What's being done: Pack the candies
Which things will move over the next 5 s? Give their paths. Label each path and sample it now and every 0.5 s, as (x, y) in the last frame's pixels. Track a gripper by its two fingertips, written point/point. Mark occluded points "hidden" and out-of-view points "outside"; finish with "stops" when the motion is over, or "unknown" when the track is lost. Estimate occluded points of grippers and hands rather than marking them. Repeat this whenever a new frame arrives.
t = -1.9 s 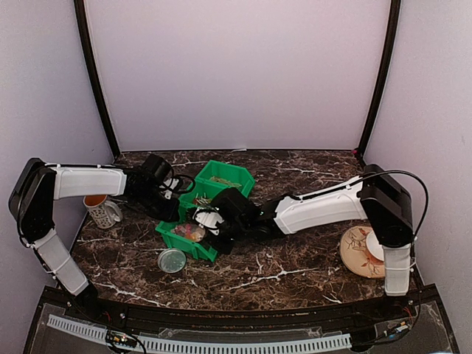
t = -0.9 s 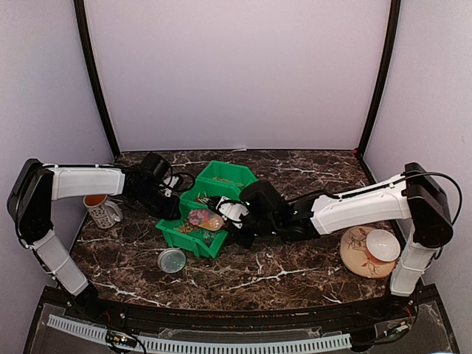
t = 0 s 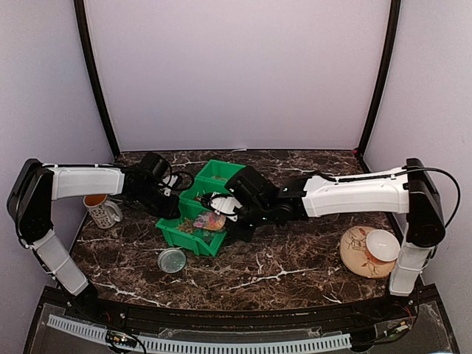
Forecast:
metal scoop: (214, 221) (216, 222) (220, 226) (227, 219) (241, 198) (265, 193) (269, 208) (268, 214) (267, 214) (265, 213) (239, 210)
robot's right gripper: (228, 225)/(229, 224) (228, 228)/(229, 226) (235, 232)/(235, 231) (238, 236)/(239, 234) (254, 210)/(255, 209) (279, 202)/(280, 201) (283, 215)/(284, 213) (283, 218)/(284, 216) (283, 212)/(283, 210) (282, 214)/(283, 212) (263, 204)/(263, 202)

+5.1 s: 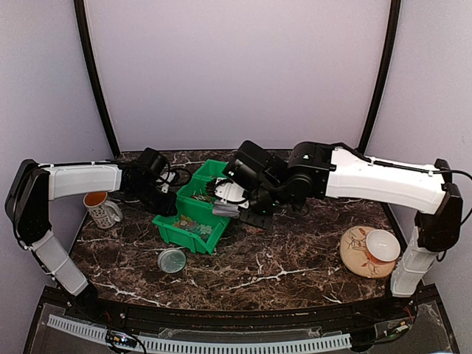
metal scoop: (229, 209) (206, 231) (192, 233) (188, 231) (194, 228) (200, 224) (207, 218) (221, 201) (252, 197) (263, 210) (265, 215)
robot's right gripper: (246, 209)/(247, 207) (224, 229)/(225, 227) (212, 233)/(212, 231) (201, 237)/(202, 236) (200, 238)/(201, 236) (211, 237)/(212, 235) (221, 225)/(222, 224) (235, 209)/(236, 208) (270, 209)/(271, 208) (279, 217)/(280, 216) (280, 218)/(281, 216)

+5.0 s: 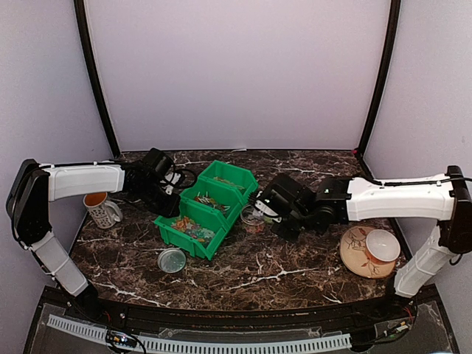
metal scoop: (265, 215) (261, 214) (254, 207) (238, 200) (215, 209) (208, 209) (204, 207) (206, 206) (214, 210) (220, 204) (227, 193)
robot's right gripper: (281, 218)/(282, 217) (281, 219)/(281, 217) (279, 208)/(279, 206) (255, 197)/(256, 195) (238, 211)/(239, 209) (234, 209)/(234, 207) (221, 212)/(221, 210) (216, 217)/(217, 215) (225, 219)/(226, 218) (228, 213)/(229, 212) (238, 203)/(239, 201)

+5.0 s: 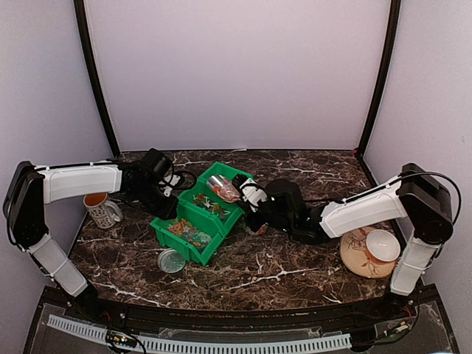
green three-compartment bin: (205, 212) (205, 212) (205, 212) (205, 212) (205, 212) (205, 212) (205, 212) (205, 212) (205, 212) (205, 212) (204, 203)
metal scoop: (228, 192) (241, 187) (266, 192) (275, 210) (274, 216) (272, 218) (272, 217) (272, 215) (255, 212) (228, 212) (235, 170)
robot's right gripper: (238, 202)/(239, 201) (252, 196)/(253, 195) (277, 202)/(279, 201) (289, 221)/(290, 220) (287, 224)/(288, 222) (286, 221)/(287, 220) (287, 223)/(288, 221) (288, 219)/(289, 218) (276, 214)/(276, 213) (253, 208)/(253, 207) (256, 184)/(257, 182)

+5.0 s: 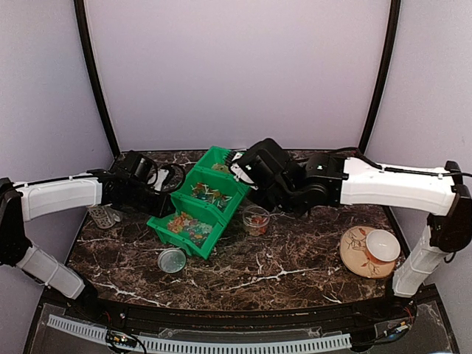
green three-compartment bin: (204, 203) (207, 192) (203, 196) (200, 213) (197, 215) stops
metal scoop: (235, 169) (249, 144) (235, 171) (223, 207) (207, 212) (196, 213) (194, 211) (197, 211) (202, 212) (206, 211) (211, 209)
robot's left gripper: (173, 210)/(175, 210) (183, 212)/(184, 211) (176, 211)/(178, 211) (171, 220)/(172, 220) (169, 221)/(171, 222) (166, 224)/(167, 224) stops
robot's right gripper: (258, 179)/(260, 177) (268, 156)/(269, 154) (253, 178)/(254, 177) (244, 209)/(244, 207) (230, 213)/(231, 211) (218, 219)/(218, 217) (206, 220)/(207, 218) (206, 224)/(207, 223) (209, 223)/(210, 221) (214, 221)/(214, 220) (221, 218)/(223, 217)

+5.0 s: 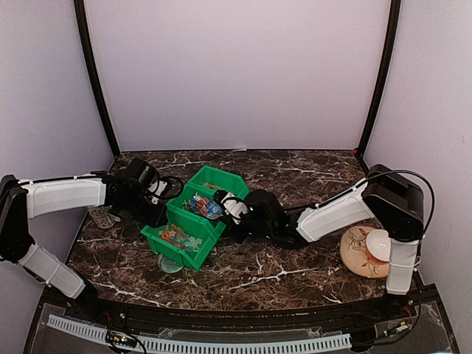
green three-compartment bin: (196, 217) (195, 216) (195, 214) (194, 212) (193, 211) (193, 211) (193, 210) (192, 210) (192, 210) (191, 209) (182, 204)
metal scoop: (211, 209) (220, 193) (242, 181) (271, 194) (271, 209) (269, 217) (268, 218) (270, 220) (273, 220) (276, 216) (272, 213)
robot's left gripper: (165, 221)/(167, 222) (164, 221)/(166, 222) (164, 219)/(166, 219) (163, 217)/(165, 218) (163, 217)/(165, 218) (162, 217)/(164, 217) (162, 217)/(164, 217) (162, 217)/(164, 217) (161, 216)/(163, 217) (161, 216)/(163, 217) (149, 210)/(151, 211)
robot's right gripper: (221, 218)/(223, 217) (229, 205)/(230, 204) (252, 194)/(253, 193) (280, 206)/(282, 205) (283, 219)/(285, 218) (282, 227)/(284, 225) (283, 227)/(284, 226) (284, 227)/(286, 226) (288, 227)/(289, 225) (291, 220)/(292, 219) (285, 217)/(286, 216)

